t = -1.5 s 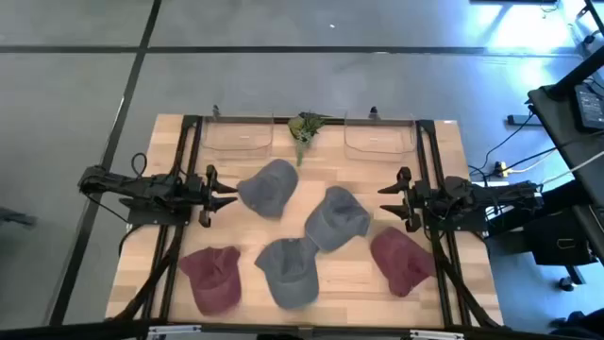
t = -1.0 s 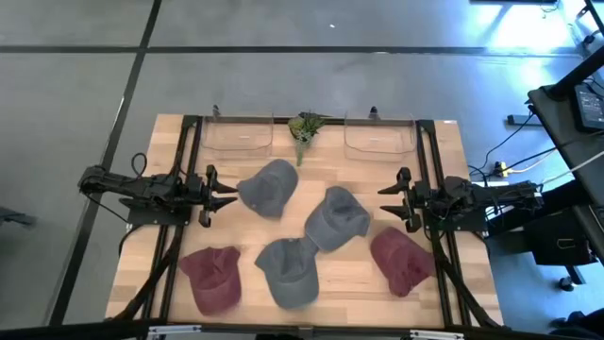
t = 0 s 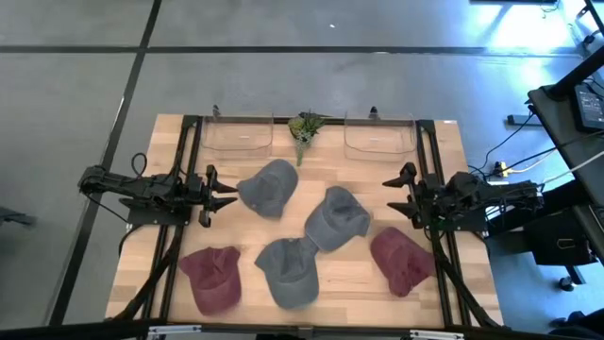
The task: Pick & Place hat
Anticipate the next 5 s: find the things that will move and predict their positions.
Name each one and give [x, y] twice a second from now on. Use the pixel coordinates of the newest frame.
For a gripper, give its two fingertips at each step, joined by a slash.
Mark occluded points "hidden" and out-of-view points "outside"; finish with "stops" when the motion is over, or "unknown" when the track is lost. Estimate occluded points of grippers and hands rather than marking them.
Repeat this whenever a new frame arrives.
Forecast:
gray baseball cap: [337, 219] [337, 219] [337, 219] [339, 217] [343, 211] [351, 189] [363, 155] [388, 123] [400, 127] stops
robot's right gripper: [386, 207]/[382, 187] [370, 193]/[374, 178] [350, 206]/[363, 194] [350, 209]/[362, 199] [357, 202]/[359, 201] [357, 189]/[358, 187] [372, 145]/[374, 143] [396, 106]/[398, 104] [413, 110]/[416, 108] [411, 113]/[419, 109] [406, 104]/[422, 95]

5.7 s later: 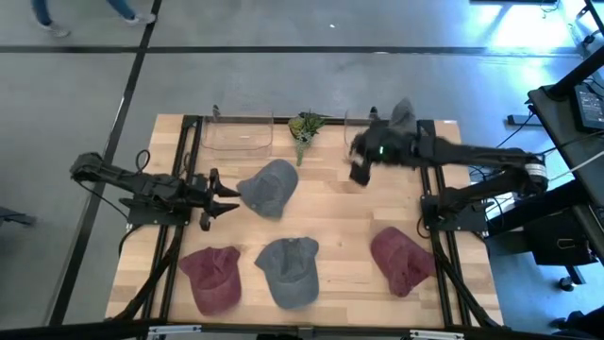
maroon baseball cap: [212, 279] [212, 279] [212, 279] [212, 277] [212, 276] [213, 274] [221, 270] [256, 241] [257, 159] [229, 119] [228, 121]
robot's left gripper: [242, 196]/[241, 206] [249, 228]/[247, 238] [241, 244]/[238, 254] [217, 239]/[219, 250] [208, 244]/[212, 255] [207, 244]/[209, 255] [220, 256]/[220, 257] [248, 233]/[248, 234] [238, 143]/[238, 144] [216, 112]/[217, 112] [218, 112]/[219, 112]
robot's right gripper: [343, 162]/[350, 144] [330, 213]/[331, 193] [331, 206]/[333, 186] [332, 207]/[334, 187] [333, 207]/[335, 187] [333, 207]/[336, 188] [335, 208]/[337, 188] [337, 208]/[339, 189] [337, 208]/[339, 188] [337, 201]/[339, 182] [336, 201]/[339, 181]

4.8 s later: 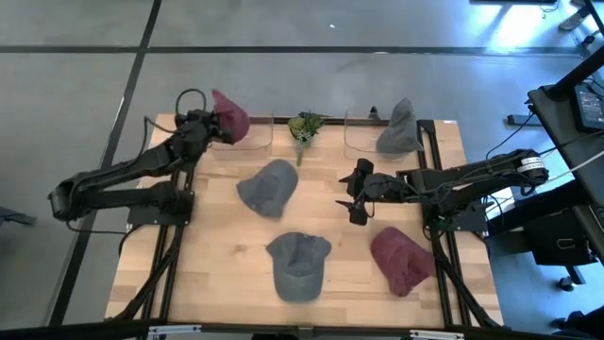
maroon baseball cap: [228, 118] [228, 125] [225, 127] [222, 127] stops
gray baseball cap: [268, 188] [268, 188] [268, 188] [268, 188] [268, 188] [268, 188] [268, 189] [273, 187] [292, 159] [305, 138] [307, 137]
robot's left gripper: [217, 111]/[218, 111] [213, 113]/[214, 113] [210, 112]/[213, 113] [202, 110]/[213, 112] [240, 122]/[247, 130] [267, 166]/[270, 177] [269, 175]/[270, 186] [272, 184]/[272, 186] [284, 148]/[284, 148] [294, 135]/[294, 135] [294, 134]/[294, 134]
robot's right gripper: [336, 201]/[339, 181] [337, 201]/[339, 181] [337, 201]/[340, 181] [337, 201]/[340, 182] [337, 201]/[340, 182] [335, 200]/[338, 181] [335, 200]/[338, 181] [335, 200]/[338, 181] [330, 194]/[335, 176] [334, 182]/[340, 167] [312, 191]/[318, 172]

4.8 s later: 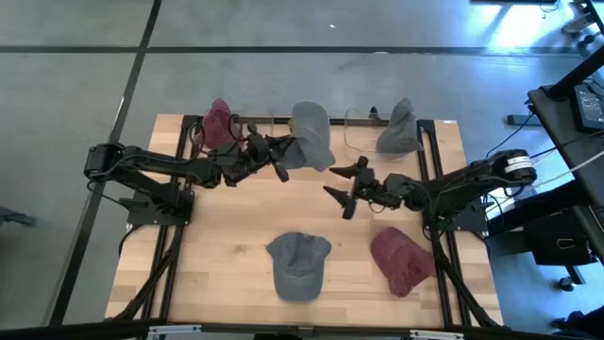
gray baseball cap: [308, 138] [307, 137] [307, 138] [308, 140] [308, 144] [330, 141] [358, 137] [385, 133] [391, 129] stops
robot's left gripper: [295, 136]/[295, 136] [294, 134]/[294, 134] [295, 134]/[295, 134] [296, 137]/[296, 137] [294, 135]/[296, 137] [284, 138]/[289, 145] [282, 144]/[287, 152] stops
robot's right gripper: [324, 186]/[330, 169] [299, 183]/[308, 165] [303, 170]/[312, 155] [306, 164]/[310, 158] [306, 166]/[307, 164] [311, 175]/[311, 173] [363, 138]/[364, 137] [381, 113]/[382, 112] [381, 118]/[382, 116] [401, 113]/[402, 112] [408, 111]/[416, 102]

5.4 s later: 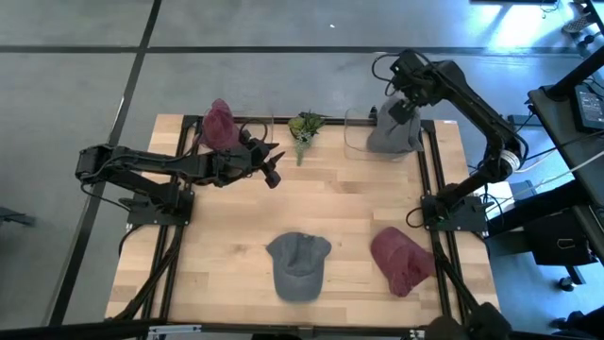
maroon baseball cap: [403, 261] [403, 261] [403, 261] [403, 261] [403, 261] [403, 261] [400, 253] [367, 242] [341, 232] [318, 221] [302, 215]
robot's left gripper: [279, 145]/[284, 152] [283, 152]/[288, 159] [286, 160]/[290, 167] [286, 160]/[289, 168] [286, 160]/[289, 168] [286, 160]/[289, 168] [286, 160]/[289, 168] [286, 160]/[289, 168] [291, 169]/[293, 177] [293, 179]/[294, 185] [293, 182]/[295, 192]
robot's right gripper: [408, 107]/[422, 94] [369, 129]/[380, 114] [366, 207]/[372, 191] [393, 254]/[408, 244] [392, 275]/[408, 266] [396, 273]/[407, 266] [404, 261]/[405, 261] [380, 237]/[380, 237] [346, 215]/[346, 215] [331, 207]/[331, 207] [313, 206]/[313, 206]

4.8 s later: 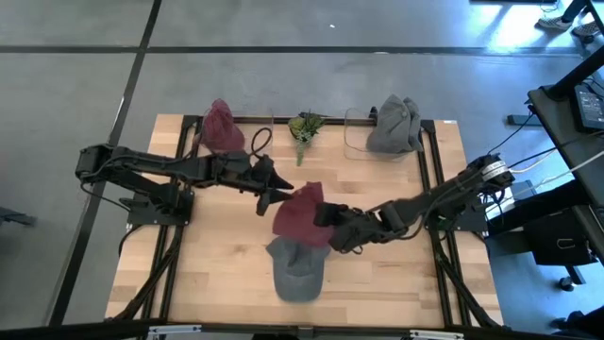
maroon baseball cap: [304, 215] [299, 213] [298, 210] [297, 209] [296, 209] [288, 162] [263, 122] [248, 119] [242, 116] [234, 123] [232, 126]
robot's left gripper: [293, 188]/[293, 196] [294, 186]/[294, 197] [293, 193]/[293, 201] [293, 195]/[293, 196] [293, 191]/[293, 192] [291, 148]/[291, 149] [268, 108]/[268, 108] [253, 104]/[254, 105] [249, 101]/[249, 101] [243, 112]/[244, 113] [230, 114]/[231, 114]
robot's right gripper: [318, 206]/[318, 206] [311, 204]/[311, 204] [309, 201]/[309, 201] [308, 200]/[308, 200] [315, 205]/[311, 199] [346, 218]/[343, 200] [354, 213]/[352, 196] [358, 201]/[360, 184] [358, 196]/[361, 180] stops

